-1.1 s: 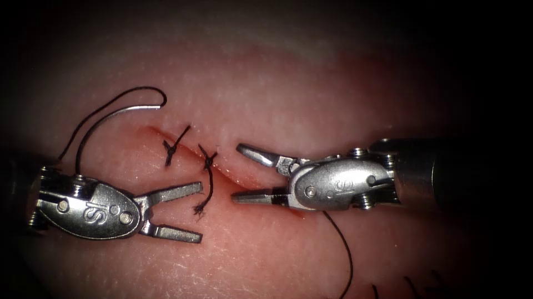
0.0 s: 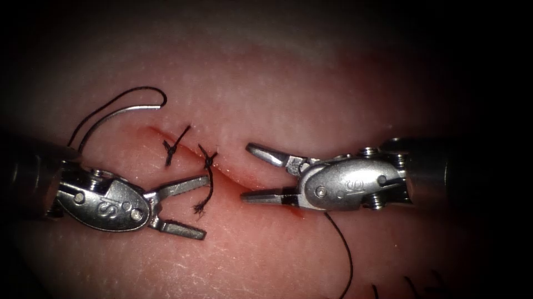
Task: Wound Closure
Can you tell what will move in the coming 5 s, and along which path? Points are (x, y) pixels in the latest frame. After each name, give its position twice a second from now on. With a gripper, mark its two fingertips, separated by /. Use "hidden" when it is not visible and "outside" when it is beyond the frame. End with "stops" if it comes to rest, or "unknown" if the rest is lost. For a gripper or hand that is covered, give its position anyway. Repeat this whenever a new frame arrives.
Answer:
left gripper: (207, 180)/(205, 235) (210, 179)/(208, 229) (218, 194)/(217, 211) (218, 197)/(216, 206) (214, 195)/(212, 205) (211, 194)/(209, 203) (210, 194)/(208, 203) (209, 193)/(208, 202) (208, 193)/(207, 202) (208, 195)/(207, 204) (208, 197)/(207, 206)
right gripper: (247, 146)/(242, 198) (251, 149)/(245, 200) (252, 152)/(246, 202) (244, 149)/(237, 199) (220, 147)/(214, 197) (197, 145)/(191, 194) (183, 146)/(178, 193) (169, 146)/(165, 192) (154, 146)/(152, 191) stops

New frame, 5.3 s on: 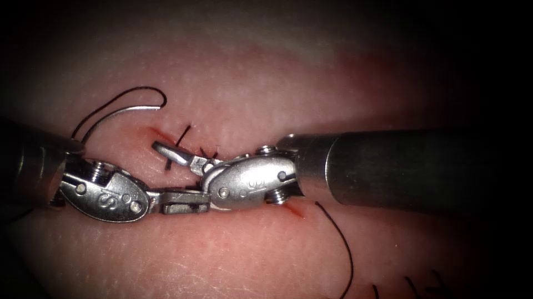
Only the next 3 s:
short black suture tail: (199, 198) (238, 236) (277, 274) (290, 286) (286, 280) stops
left gripper: (208, 199)/(207, 208) (252, 237)/(251, 245) (296, 275)/(295, 283) (285, 278)/(280, 298) (235, 259)/(226, 298) (193, 242)/(180, 298) (174, 225)/(162, 298)
right gripper: (153, 145)/(150, 194) (206, 142)/(198, 191) (259, 140)/(246, 189) (280, 139)/(265, 188) (279, 139)/(264, 188) stops

